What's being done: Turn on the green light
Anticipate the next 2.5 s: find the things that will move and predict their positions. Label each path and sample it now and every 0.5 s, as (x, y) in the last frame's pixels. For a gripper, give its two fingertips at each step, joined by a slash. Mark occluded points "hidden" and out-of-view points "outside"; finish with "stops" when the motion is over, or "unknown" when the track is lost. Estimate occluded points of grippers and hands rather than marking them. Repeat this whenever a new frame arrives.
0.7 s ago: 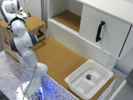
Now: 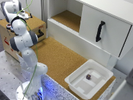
gripper: (19, 24)/(17, 24) (19, 25)/(19, 25) (19, 27)/(18, 27) (17, 24)/(17, 24) (20, 23)/(16, 24) (31, 25)/(22, 25)

